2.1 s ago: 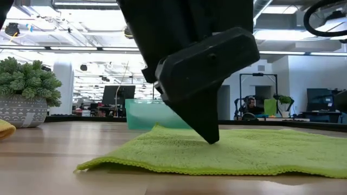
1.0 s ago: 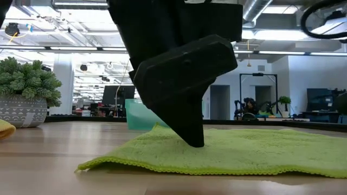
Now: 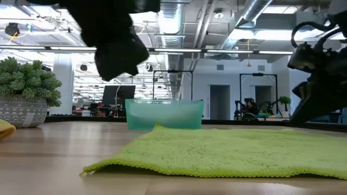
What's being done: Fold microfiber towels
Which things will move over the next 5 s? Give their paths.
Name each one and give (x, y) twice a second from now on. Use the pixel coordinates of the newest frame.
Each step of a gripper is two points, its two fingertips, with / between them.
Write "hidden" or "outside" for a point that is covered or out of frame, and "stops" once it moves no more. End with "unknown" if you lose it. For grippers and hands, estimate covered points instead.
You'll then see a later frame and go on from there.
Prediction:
robot's left gripper: (135, 71)/(135, 72) (139, 109)/(139, 110) (144, 127)/(155, 127) (149, 127)/(159, 126) (161, 125)/(166, 124) (171, 117)/(171, 117) (170, 114)/(174, 116) (160, 123)/(165, 131) (166, 124)/(169, 129) (165, 119)/(165, 119) (164, 114)/(166, 116)
robot's right gripper: (292, 124)/(291, 124) (286, 113)/(285, 113) (282, 113)/(281, 113) (281, 113)/(281, 113) (280, 113)/(280, 113) (277, 111)/(277, 111) (278, 111)/(277, 111) (279, 111)/(279, 111) stops

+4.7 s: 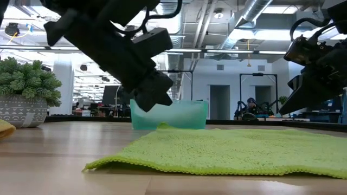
green microfiber towel: (239, 150) (238, 149) (237, 148) (236, 146) (236, 147) (237, 147) (237, 147) (237, 147) (237, 146) (224, 131) (225, 119)
robot's left gripper: (170, 103)/(170, 103) (159, 119)/(164, 123) (164, 127)/(167, 130) (179, 105)/(179, 105) (179, 118)/(179, 118) (174, 128)/(174, 128) (175, 128)/(175, 128) (175, 129)/(175, 129) (175, 125)/(175, 125) (159, 66)/(159, 66) (145, 55)/(145, 55)
robot's right gripper: (281, 113)/(281, 113) (281, 113)/(280, 113) (281, 113)/(281, 113) (283, 116)/(283, 116) (297, 129)/(298, 128) (307, 134)/(302, 131) (301, 130)/(302, 129) (293, 124)/(292, 123) (291, 127)/(291, 127) (286, 95)/(286, 95) (335, 89)/(335, 89)

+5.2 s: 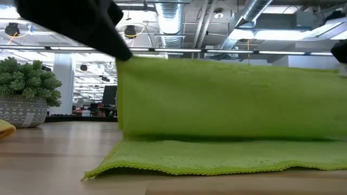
green microfiber towel: (230, 115) (223, 133) (228, 121) (230, 120) (228, 114) (229, 121) (226, 122) (232, 123) (231, 123) (233, 127) (238, 132)
robot's left gripper: (135, 60)/(135, 60) (150, 78)/(150, 78) (177, 75)/(177, 75) (158, 88)/(158, 88) (165, 72)/(165, 72) (182, 82)/(182, 82) (181, 75)/(181, 75) (167, 81)/(167, 81) (180, 92)/(180, 92) (177, 105)/(177, 105) (172, 131)/(170, 132)
robot's right gripper: outside (292, 86)/(292, 86) (267, 86)/(267, 86) (306, 102)/(306, 102) (304, 89)/(304, 89) (271, 86)/(271, 86) (285, 95)/(285, 95) (310, 99)/(310, 99) (320, 113)/(319, 113) (329, 125)/(328, 125) (345, 135)/(340, 132)

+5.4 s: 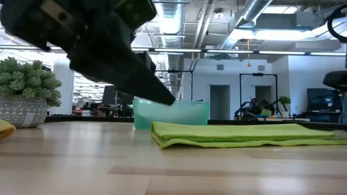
robot's left gripper: (175, 105)/(169, 101) (178, 108)/(177, 106) (177, 119)/(176, 119) (186, 109)/(185, 111) (176, 120)/(169, 128) (176, 132)/(170, 142) (182, 119)/(175, 128) (180, 136)/(172, 149) (178, 118)/(172, 130) (174, 121)/(164, 137) (182, 113)/(174, 130)
robot's right gripper: outside outside (322, 126)/(321, 126) outside outside/(344, 134) outside/(343, 134) outside/(343, 134) (343, 133)/(339, 132) stops

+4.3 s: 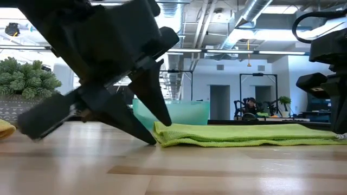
green microfiber towel: (242, 135) (242, 135) (241, 135) (241, 134) (232, 129) (223, 124) (219, 126) (218, 130) stops
robot's left gripper: (169, 128)/(155, 144) (179, 115)/(170, 132) (184, 125)/(180, 133) (190, 122)/(190, 123) (180, 110)/(180, 110) (176, 99)/(176, 99) (180, 96)/(180, 96) (196, 88)/(196, 88) (194, 94)/(194, 94) (160, 96)/(155, 96) (133, 140)/(129, 143)
robot's right gripper: (343, 133)/(338, 132) (343, 133)/(338, 132) (342, 133)/(338, 132) (342, 133)/(338, 132) (342, 133)/(338, 132) (334, 122)/(332, 122) (313, 111)/(311, 111) (288, 66)/(266, 69) (221, 86)/(204, 81) (213, 97)/(210, 96) (213, 90)/(210, 89)

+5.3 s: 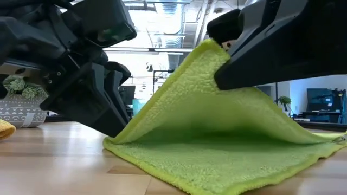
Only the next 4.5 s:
green microfiber towel: (219, 132) (218, 151) (223, 160) (229, 160) (274, 140) (261, 151) (255, 155) (233, 155) (238, 158) (238, 158)
robot's left gripper: (132, 138)/(129, 141) (132, 140)/(129, 142) (153, 116)/(151, 117) (142, 160)/(138, 163) (169, 102)/(168, 103) (194, 103)/(194, 103) (168, 166)/(166, 168) (195, 101)/(197, 100) (160, 145)/(161, 146) (170, 132)/(171, 132)
robot's right gripper: (222, 83)/(218, 82) (229, 138)/(214, 135) (287, 60)/(215, 75) (247, 142)/(240, 140) (289, 93)/(285, 94) (266, 111)/(255, 112) (296, 128)/(285, 128) (257, 114)/(255, 114) (251, 129)/(250, 127) (253, 95)/(249, 95)

